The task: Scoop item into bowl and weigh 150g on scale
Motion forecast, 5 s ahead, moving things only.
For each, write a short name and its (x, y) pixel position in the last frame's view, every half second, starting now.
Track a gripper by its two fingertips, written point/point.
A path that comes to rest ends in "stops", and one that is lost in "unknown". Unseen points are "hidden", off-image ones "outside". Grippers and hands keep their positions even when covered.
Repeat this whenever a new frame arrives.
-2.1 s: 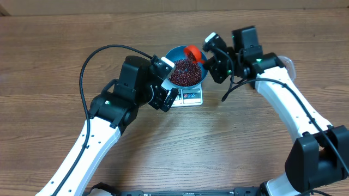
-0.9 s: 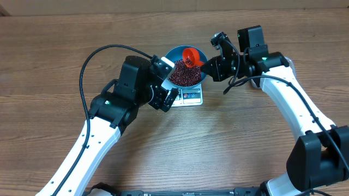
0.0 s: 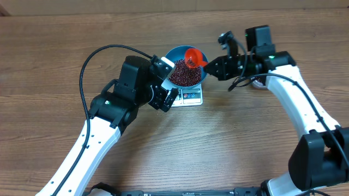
red scoop with blue handle: (198, 60) (250, 48) (273, 58) (280, 59) hidden (277, 65) hidden (271, 78) stops
robot's right gripper: (207, 68)/(207, 68) (255, 59)/(255, 59) (274, 69)/(274, 69) (281, 73)/(281, 73) (286, 74)/(286, 74) (273, 76)/(273, 76) (268, 73)/(277, 78) (262, 74)/(279, 85) (262, 77)/(286, 90) (239, 83)/(261, 86) (216, 88)/(237, 79)

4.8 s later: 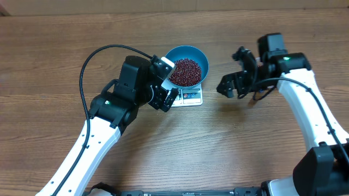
robot's right gripper: (218, 90)/(240, 84) (215, 87)/(236, 77) (211, 86)/(231, 77) (209, 82)/(228, 72) (210, 81)/(229, 72) (211, 76)/(231, 66) (211, 76)/(231, 67) (209, 74)/(229, 66) (208, 74)/(227, 66) stops

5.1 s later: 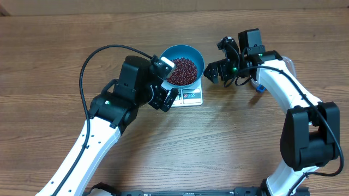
robot's left gripper: (152, 74)/(176, 91) (152, 74)/(176, 91) (152, 74)/(176, 91) (152, 74)/(176, 91) (152, 74)/(176, 91) (152, 74)/(176, 91) (152, 74)/(176, 91) (152, 74)/(176, 91) (152, 74)/(176, 91) (152, 74)/(176, 91) (147, 82)/(171, 98)
robot's right gripper: (206, 74)/(225, 67) (204, 76)/(224, 69) (204, 76)/(223, 69) (203, 76)/(222, 69) (207, 84)/(227, 80) (217, 81)/(239, 78) (233, 76)/(260, 75) (237, 75)/(265, 74) stops

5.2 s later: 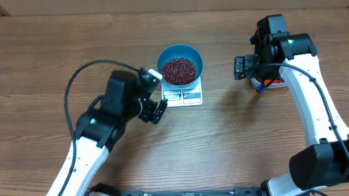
robot's left gripper: (140, 87)/(165, 102) (117, 96)/(146, 106) (87, 103)/(120, 106) (87, 108)/(118, 110) (92, 114)/(121, 115) stops
robot's right gripper: (237, 74)/(265, 74) (237, 74)/(265, 74) (237, 74)/(265, 74) (237, 74)/(265, 74) (237, 74)/(265, 74) (237, 74)/(265, 74) (237, 74)/(265, 74) (237, 74)/(265, 74) (235, 62)/(263, 62) (229, 45)/(256, 45) (230, 56)/(257, 52)

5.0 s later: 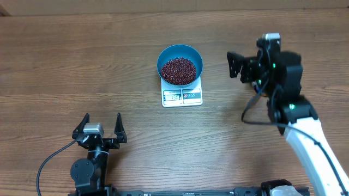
robot's right gripper: (230, 56)/(257, 52) (237, 76)/(266, 69) (238, 103)/(265, 96) (237, 109)/(263, 103) (237, 114)/(264, 109) (243, 112)/(270, 108) (247, 110)/(276, 108) (247, 111)/(276, 107) (252, 110)/(281, 108) stops

